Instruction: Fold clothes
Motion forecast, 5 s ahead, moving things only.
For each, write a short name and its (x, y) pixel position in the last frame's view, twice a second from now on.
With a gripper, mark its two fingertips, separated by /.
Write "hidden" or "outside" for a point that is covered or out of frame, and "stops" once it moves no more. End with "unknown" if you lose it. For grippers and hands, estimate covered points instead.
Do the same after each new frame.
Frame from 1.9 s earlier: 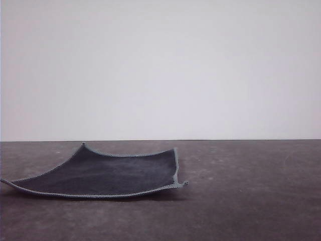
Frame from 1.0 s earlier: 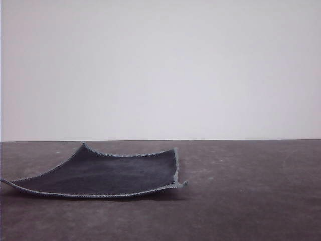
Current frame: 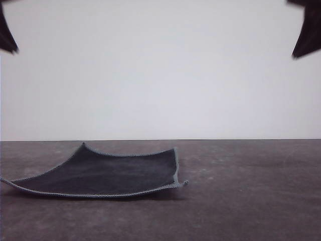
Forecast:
purple and dark gray cloth: (103, 174) (103, 174) (103, 174) (103, 174) (103, 174) (103, 174) (103, 174) (103, 173) (105, 172) (107, 165) (105, 162)
robot's left gripper: (14, 47)/(14, 47) (34, 94)/(35, 93) (24, 95)/(49, 86) (39, 105)/(62, 95) (68, 144)/(87, 131) (74, 158)/(92, 145) (79, 158)/(96, 145) (92, 152)/(92, 152) (90, 154)/(91, 154) (78, 151)/(79, 150) (66, 144)/(66, 144)
robot's right gripper: (292, 53)/(292, 53) (278, 81)/(279, 81) (261, 76)/(288, 85) (223, 93)/(245, 108) (176, 117)/(196, 133) (163, 138)/(183, 156) (154, 138)/(171, 156) (161, 148)/(162, 149) (160, 146)/(160, 146) (153, 133)/(153, 133) (158, 143)/(158, 143)

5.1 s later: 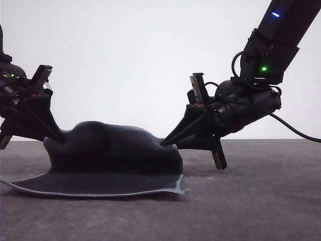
purple and dark gray cloth: (105, 162) (101, 164) (99, 168) (97, 180) (97, 180) (97, 180) (97, 180) (96, 179) (82, 172) (63, 166) (62, 170)
robot's left gripper: (63, 145)/(63, 144) (54, 145)/(54, 144) (44, 153)/(56, 135) (45, 149)/(59, 127) (22, 128)/(37, 110) (4, 121)/(21, 105) stops
robot's right gripper: (159, 145)/(159, 146) (156, 147)/(156, 148) (153, 129)/(159, 153) (159, 126)/(166, 153) (208, 79)/(220, 98) (220, 154)/(239, 173) (166, 164)/(184, 185) (152, 171)/(152, 171) (114, 133)/(114, 133) (50, 126)/(50, 126) (31, 119)/(45, 141)

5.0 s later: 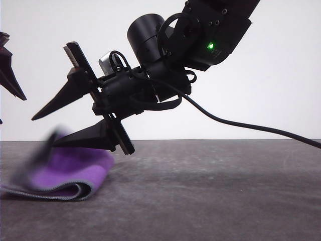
robot's left gripper: (5, 120)/(22, 104) (5, 120)/(22, 104) (5, 120)/(22, 104) (5, 120)/(22, 105) (16, 105)/(16, 105) (12, 86)/(13, 86) (11, 60)/(11, 60) outside outside outside outside
robot's right gripper: (31, 119)/(45, 141) (39, 114)/(52, 136) (194, 117)/(210, 123) (268, 100)/(284, 104) (277, 101)/(277, 101) (274, 98)/(274, 98) (270, 93)/(270, 93) (267, 89)/(267, 90) stops

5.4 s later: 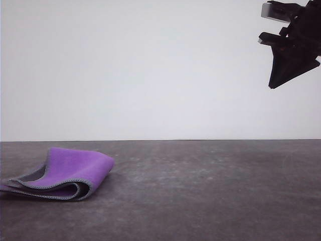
robot's right gripper: (270, 86)/(270, 86) outside outside outside outside stops

